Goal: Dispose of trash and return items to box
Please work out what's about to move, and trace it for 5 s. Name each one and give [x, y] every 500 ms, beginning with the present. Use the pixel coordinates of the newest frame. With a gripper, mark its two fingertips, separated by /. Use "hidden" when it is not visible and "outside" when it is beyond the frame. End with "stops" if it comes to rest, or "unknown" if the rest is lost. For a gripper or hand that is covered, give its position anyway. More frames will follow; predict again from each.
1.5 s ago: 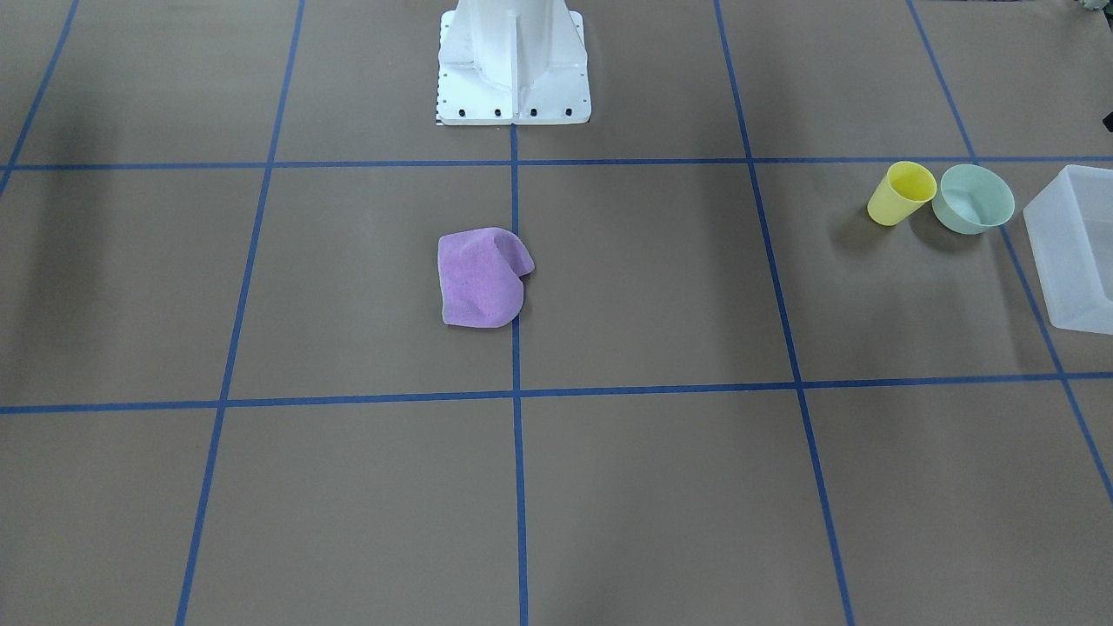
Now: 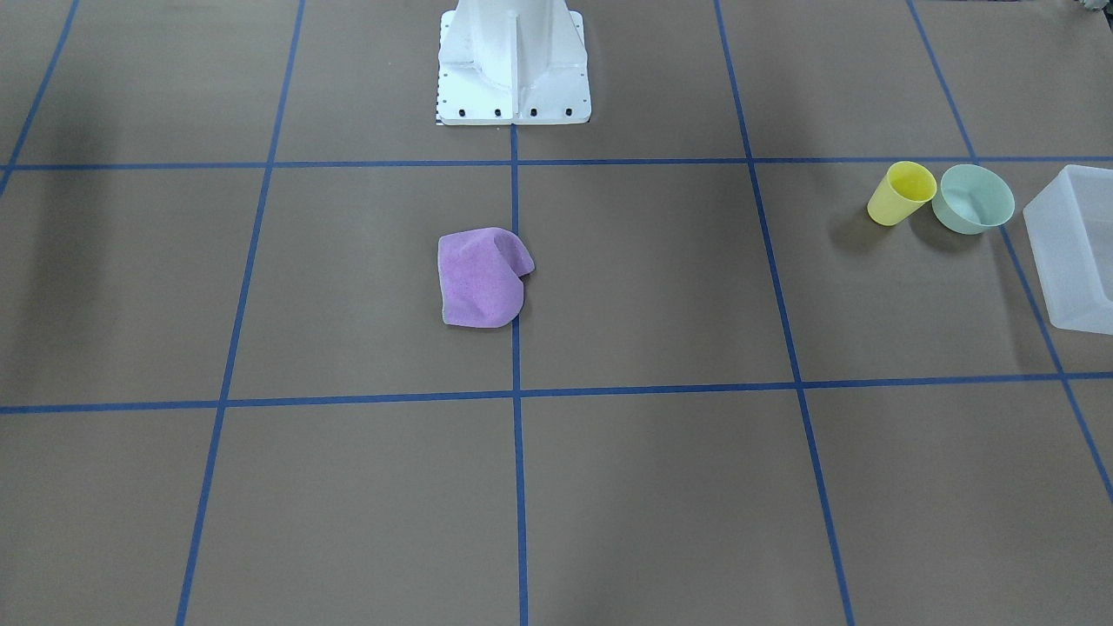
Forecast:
yellow cup: [901, 193] [901, 193] [901, 193] [901, 193] [901, 193] [899, 192] [897, 190] [895, 188] [945, 185] [1029, 181] [1101, 177]
robot's left gripper: outside outside/[1080, 148] [1080, 180]/[1015, 165] [1018, 215]/[960, 202] [986, 207]/[934, 192] [965, 203]/[922, 189] [940, 200]/[930, 197] [928, 196]/[923, 195] [932, 176]/[931, 175] [1012, 173]/[1010, 172] outside

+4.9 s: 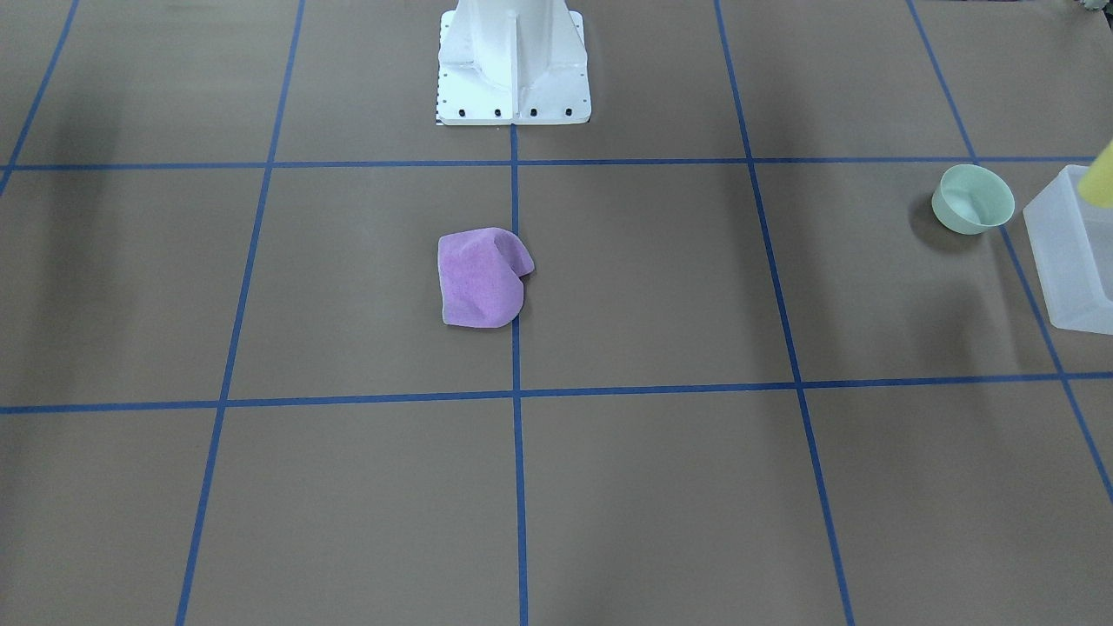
yellow cup: [1101, 177] hidden hidden hidden [1103, 219] stops
robot's left gripper: outside outside outside outside outside outside outside outside outside/[1095, 188] [1052, 226]/[994, 201] [1035, 242]/[982, 218]

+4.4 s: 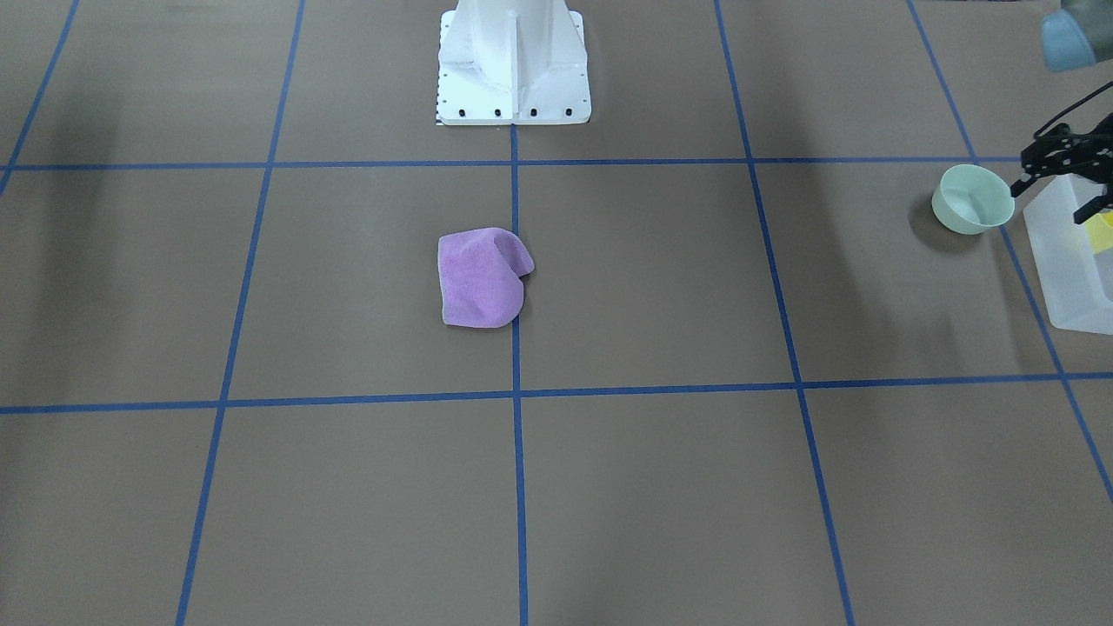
pale green bowl: [972, 198] [972, 198] [972, 198] [962, 194] [943, 187] [946, 182] [992, 179] [1019, 177] hidden hidden hidden
robot's left gripper: [1074, 221]/[1015, 196] [1036, 240]/[982, 217] [1023, 238]/[975, 210] [1001, 232]/[963, 202] [973, 223]/[968, 219] [965, 204]/[964, 203] [1025, 197]/[1023, 196] [1107, 202]/[1106, 201] outside outside outside

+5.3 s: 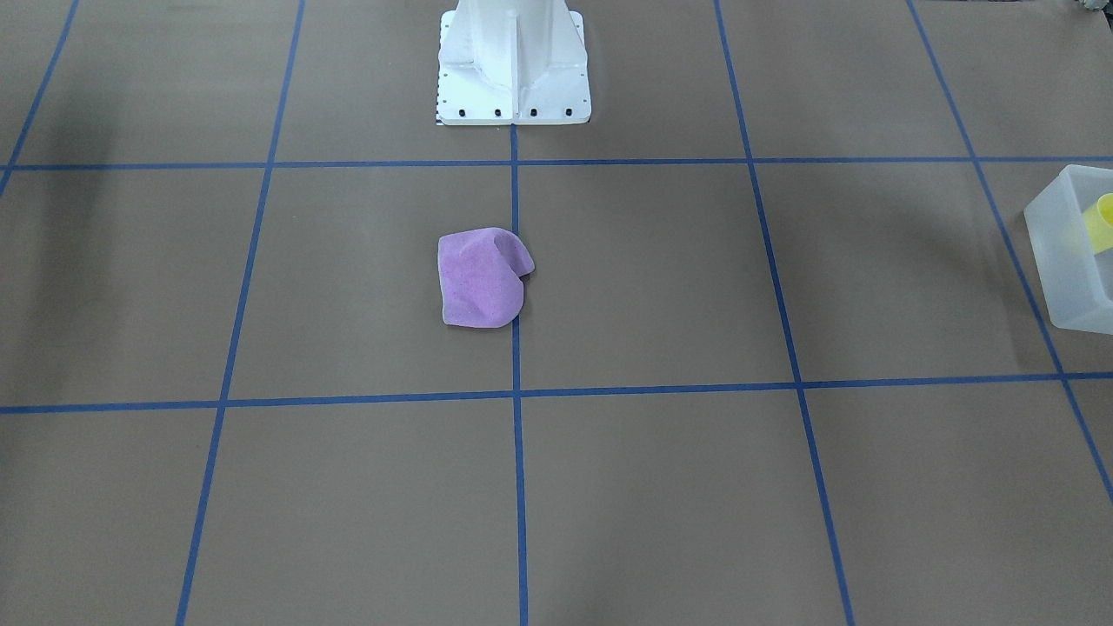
purple cloth: [482, 277] [482, 277] [482, 277] [482, 277] [482, 277] [482, 277] [482, 277] [482, 277] [482, 277] [482, 278] [456, 280]
robot's right gripper: outside outside outside outside [56, 258]/outside [276, 270]/[207, 269] [437, 221]/[371, 220] [502, 228]/[440, 227] [496, 239]/[458, 239] [487, 244]/[486, 244] [492, 241]/[491, 241]

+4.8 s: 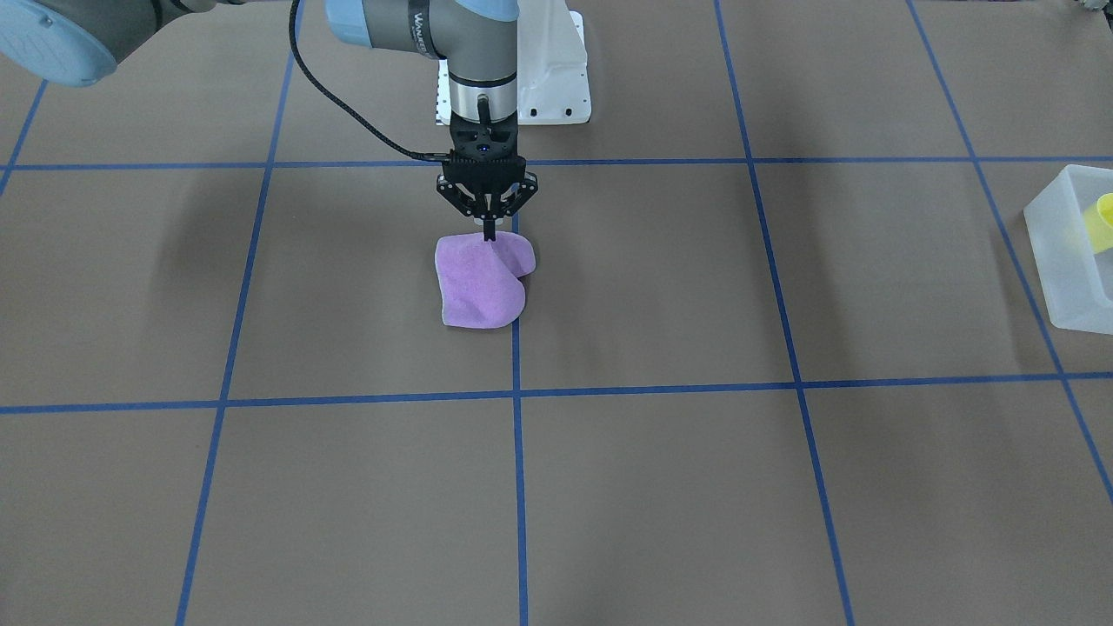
purple cloth: [482, 278] [419, 283] [356, 287] [310, 290] hidden hidden hidden hidden hidden hidden hidden
robot's left gripper: outside outside outside outside/[1111, 178] outside/[1084, 166] stops
robot's right gripper: [489, 244]/[488, 244] [475, 230]/[474, 230] [365, 239]/[364, 239] [231, 260]/[230, 260] outside outside outside outside outside outside outside

